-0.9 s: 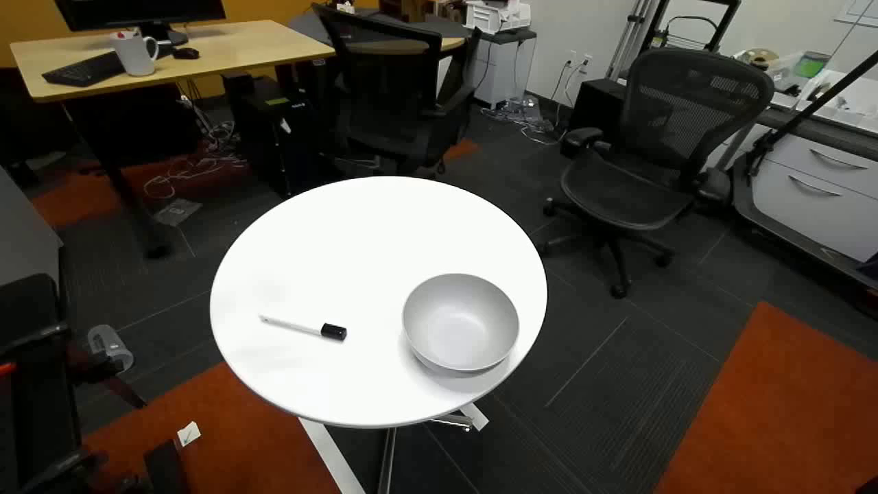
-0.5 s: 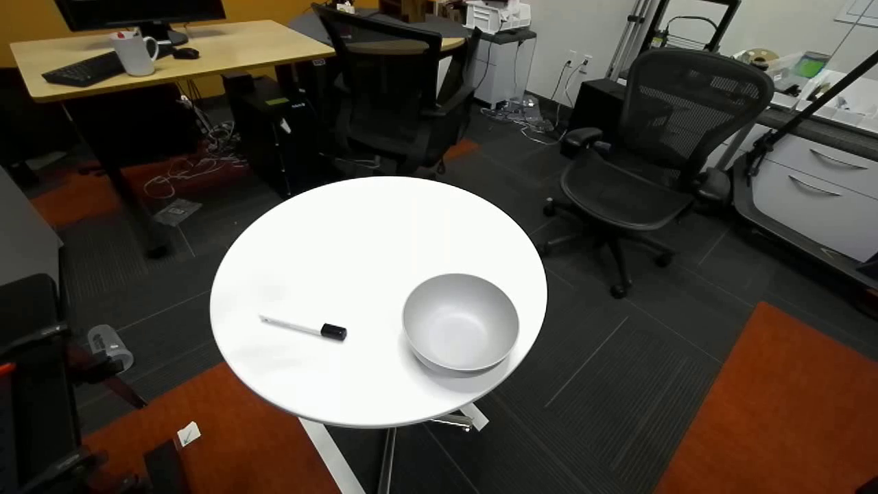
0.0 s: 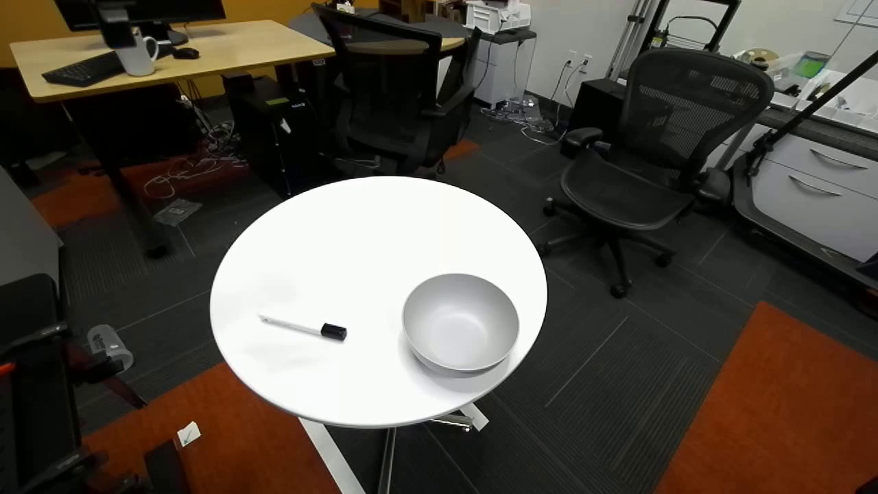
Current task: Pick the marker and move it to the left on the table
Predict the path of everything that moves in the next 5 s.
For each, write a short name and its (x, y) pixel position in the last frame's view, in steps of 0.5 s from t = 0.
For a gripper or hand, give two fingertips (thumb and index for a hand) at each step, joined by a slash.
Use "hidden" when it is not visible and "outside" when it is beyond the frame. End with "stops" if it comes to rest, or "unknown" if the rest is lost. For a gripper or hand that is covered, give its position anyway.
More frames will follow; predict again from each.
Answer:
white marker with black cap: (303, 327) (303, 327) (303, 327) (303, 327) (303, 327) (303, 327) (303, 327) (303, 327) (303, 327) (305, 322) (313, 296)
person's hand: outside outside outside outside outside outside outside (785, 26)/(782, 32) (728, 32)/(726, 37) outside outside
gripper: (129, 44)/(84, 1) (208, 126)/(196, 82) (221, 211)/(238, 165) (224, 254)/(260, 211) (228, 258)/(269, 217) (257, 282)/(307, 247) (266, 308)/(315, 276) (278, 324)/(324, 290) (290, 335)/(333, 300) (310, 334)/(333, 317) (322, 323)/(331, 316)

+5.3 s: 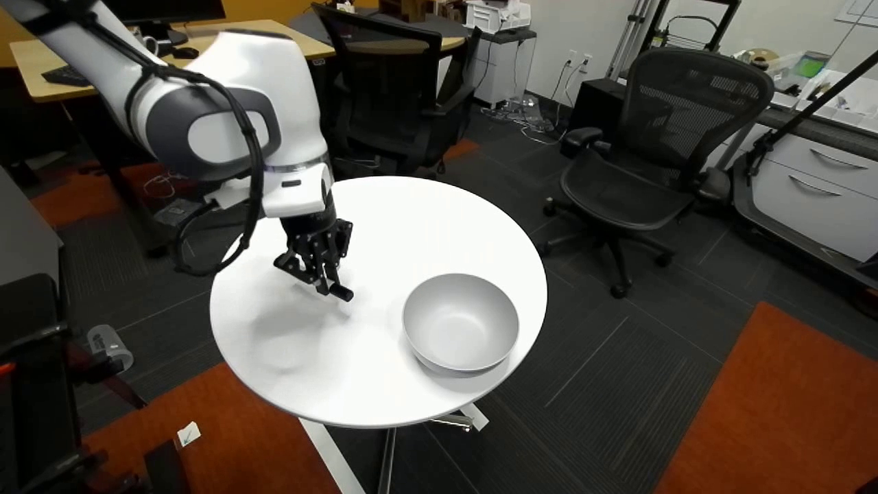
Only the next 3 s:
white marker with black cap: (317, 283) (342, 206) (351, 175) (351, 176) (364, 191) (370, 207) (373, 218)
gripper: (326, 291)/(334, 284) (354, 209)/(360, 203) (362, 174)/(365, 168) (364, 174)/(364, 170) (379, 192)/(376, 188) (385, 203)/(380, 197) (395, 201)/(383, 187)

